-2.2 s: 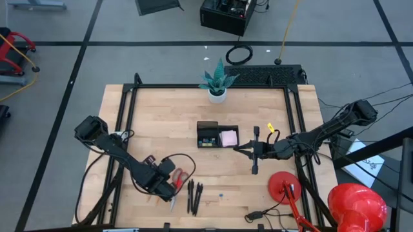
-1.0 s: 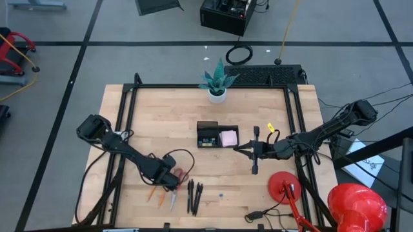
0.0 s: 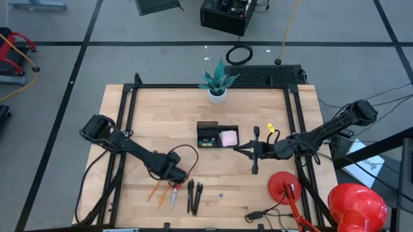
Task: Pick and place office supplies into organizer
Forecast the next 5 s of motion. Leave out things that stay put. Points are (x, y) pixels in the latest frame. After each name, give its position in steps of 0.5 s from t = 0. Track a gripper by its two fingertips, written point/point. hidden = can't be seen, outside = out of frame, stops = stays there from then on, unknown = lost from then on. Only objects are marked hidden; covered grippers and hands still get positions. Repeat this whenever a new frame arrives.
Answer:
orange pencil: (157, 184) (158, 178) hidden hidden hidden hidden hidden (185, 148) (181, 145) (180, 141) (180, 139)
robot's left gripper: (164, 170)/(166, 173) (166, 170)/(167, 171) (173, 160)/(174, 161) (187, 147)/(187, 148) (187, 145)/(187, 146) (198, 155)/(199, 156) (200, 160)/(200, 161) (187, 154)/(187, 154) (175, 149)/(176, 150) (185, 139)/(185, 140) (185, 131)/(187, 135)

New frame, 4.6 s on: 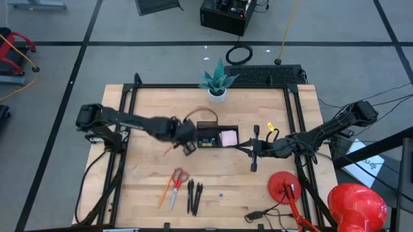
orange pencil: (179, 140) (180, 139) (180, 139) (179, 139) (179, 139) (179, 138) (178, 137) (179, 135) (181, 132) (189, 130) (197, 128)
robot's left gripper: (187, 135)/(188, 136) (185, 132)/(188, 137) (179, 131)/(183, 137) (177, 133)/(182, 139) (177, 134)/(181, 140) (177, 134)/(181, 140) (178, 136)/(179, 137) (180, 135)/(180, 135) (183, 131)/(183, 131) (192, 124)/(192, 124) (206, 118)/(206, 118)

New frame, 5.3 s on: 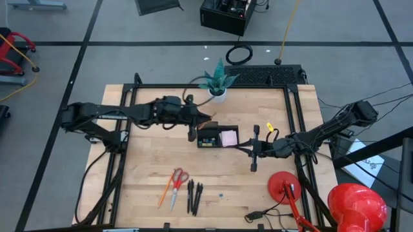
orange pencil: (202, 126) (209, 125) stops
robot's left gripper: (211, 117)/(211, 118) (218, 119)/(218, 119) (217, 123)/(217, 123) (216, 123)/(217, 124) (214, 124)/(214, 125) (214, 123)/(215, 128) (210, 135)/(208, 140) (173, 190)/(168, 193) (176, 189)/(171, 192) (192, 166)/(189, 171) (191, 152)/(191, 156)

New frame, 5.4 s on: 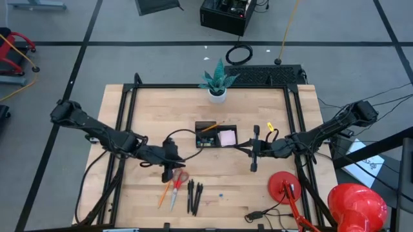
orange pencil: (166, 189) (166, 189) (166, 189) (165, 187) (162, 185) (159, 181) (157, 179) (157, 179) (158, 177) stops
robot's left gripper: (186, 162)/(186, 166) (173, 185)/(173, 189) (170, 197)/(170, 200) (166, 191)/(167, 194) (162, 187)/(162, 191) (157, 180)/(158, 183) (157, 176)/(158, 180) (168, 175)/(168, 179) (171, 165)/(172, 170) (166, 163)/(169, 172) (164, 166)/(166, 173)

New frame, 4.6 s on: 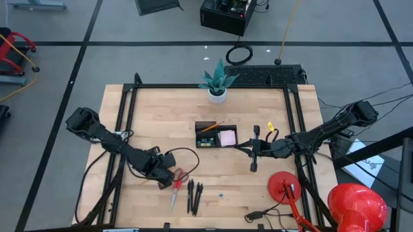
orange pencil: (159, 174) (159, 174) (159, 175) (160, 174) hidden hidden (174, 155) (192, 146) (199, 128) (201, 122) (204, 123)
robot's left gripper: (166, 164)/(168, 172) (164, 165)/(166, 172) (166, 165)/(167, 172) (168, 169)/(168, 170) (169, 168)/(169, 169) (174, 161)/(174, 162) (182, 153)/(183, 154) (202, 143)/(202, 145) (208, 121)/(209, 123) (212, 115)/(212, 116) (214, 116)/(214, 118)

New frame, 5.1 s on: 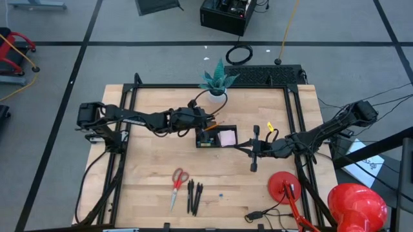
orange pencil: (205, 123) (207, 126) (209, 130) stops
robot's left gripper: (214, 116)/(214, 117) (216, 120)/(216, 121) (214, 122)/(214, 123) (214, 122)/(215, 126) (214, 118)/(215, 123) (203, 146)/(203, 151) (189, 162)/(189, 164) (184, 175)/(184, 175) (178, 186)/(178, 186) (178, 189)/(179, 190) (177, 185)/(182, 191)

